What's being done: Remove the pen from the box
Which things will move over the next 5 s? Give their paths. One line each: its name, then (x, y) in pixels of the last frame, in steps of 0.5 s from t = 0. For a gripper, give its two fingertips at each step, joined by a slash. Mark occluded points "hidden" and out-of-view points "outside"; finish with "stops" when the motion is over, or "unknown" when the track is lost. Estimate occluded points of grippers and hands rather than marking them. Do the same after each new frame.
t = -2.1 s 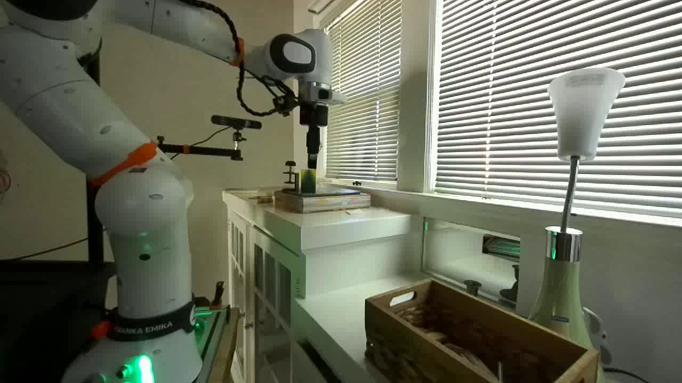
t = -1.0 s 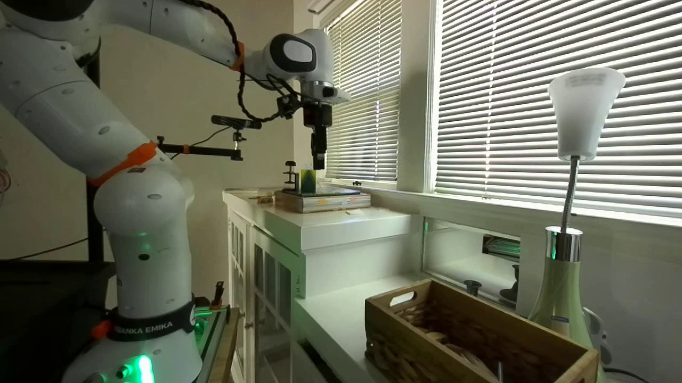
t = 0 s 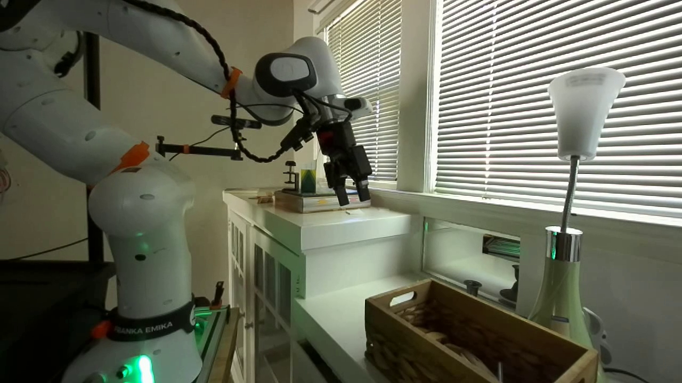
gripper: (366, 201)/(346, 206) (374, 197)/(354, 205) (428, 183)/(393, 206) (434, 188)/(397, 211) (461, 216)/(413, 234) (492, 255)/(438, 267) (506, 291)/(451, 294) (512, 316)/(475, 315) (524, 328)/(477, 325) (516, 352)/(478, 346) (510, 372)/(480, 365)

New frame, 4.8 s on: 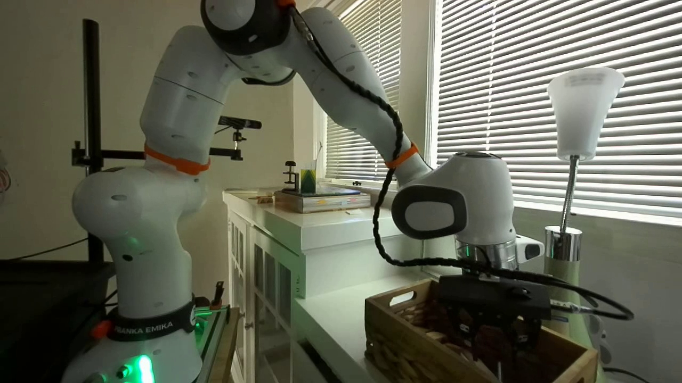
grey pen: (500, 376) (500, 375) (499, 370) (503, 345) (517, 320) (550, 342) (620, 336) (646, 328) hidden hidden hidden
gripper: (512, 365)/(476, 358) (504, 378)/(489, 374) (502, 373)/(496, 371) (509, 338)/(502, 337) (522, 301)/(515, 301) (560, 336)/(550, 335) (638, 327)/(625, 328) (659, 322)/(646, 324) outside outside outside

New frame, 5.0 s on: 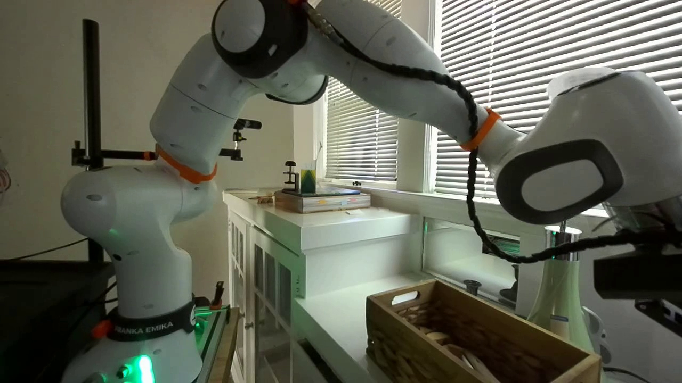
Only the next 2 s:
gripper: outside outside outside outside/(628, 303) (604, 217)/(532, 213)

